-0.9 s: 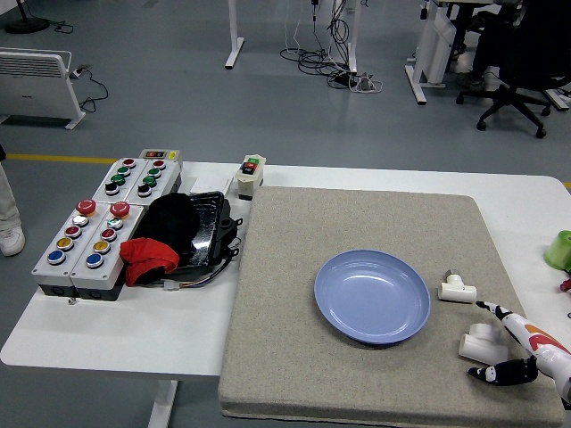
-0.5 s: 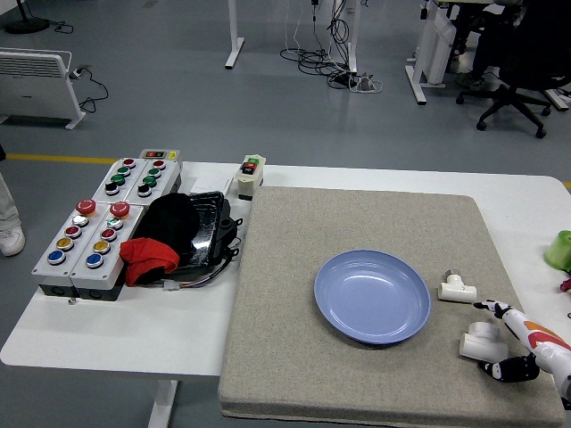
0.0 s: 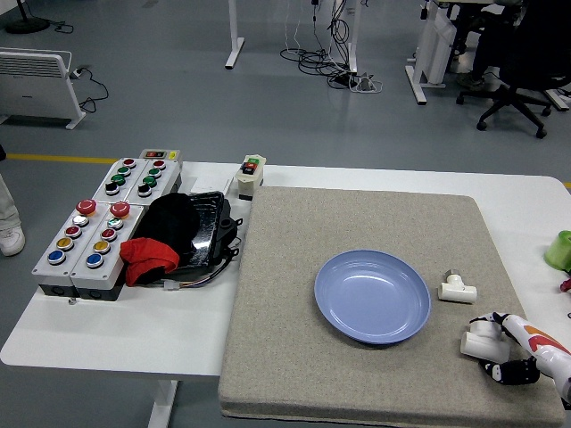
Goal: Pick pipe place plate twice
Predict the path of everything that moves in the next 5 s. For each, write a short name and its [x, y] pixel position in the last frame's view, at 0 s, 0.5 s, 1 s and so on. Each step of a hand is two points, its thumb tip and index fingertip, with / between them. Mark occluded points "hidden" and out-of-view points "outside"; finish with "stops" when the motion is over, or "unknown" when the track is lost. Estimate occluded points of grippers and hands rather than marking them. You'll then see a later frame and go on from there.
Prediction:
large white plastic tee pipe fitting: [485, 342] [473, 301] [421, 285] [395, 286] [388, 298] stops
white tee pipe fitting with metal thread: [457, 289] [457, 289] [457, 289] hidden [457, 289] [457, 289] [457, 289] [457, 289] [459, 287] [453, 267] [415, 244]
five-fingered robot hand: [481, 362]/[471, 321] [465, 319]/[460, 279] [416, 304]/[408, 264] [396, 304]/[384, 260] [398, 299]/[398, 243] [430, 301]/[433, 248] [446, 305]/[442, 258] [449, 303]/[438, 268] [451, 301]/[440, 278] [445, 281]/[433, 259] [407, 259]/[393, 238]

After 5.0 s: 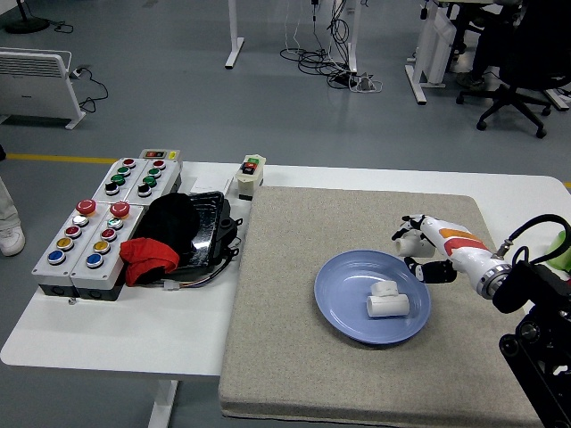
white tee pipe fitting with metal thread: [415, 244] [356, 259] [348, 284] [344, 294] stops
five-fingered robot hand: [407, 259]/[393, 238] [352, 275]/[335, 256] [345, 299]/[323, 270] [352, 313]/[324, 259] [365, 244]/[368, 186] [474, 196]/[492, 175] [537, 209]/[541, 200] [548, 209]/[546, 200] [551, 210]/[549, 202] [555, 212]/[550, 202] [558, 212]/[551, 202]

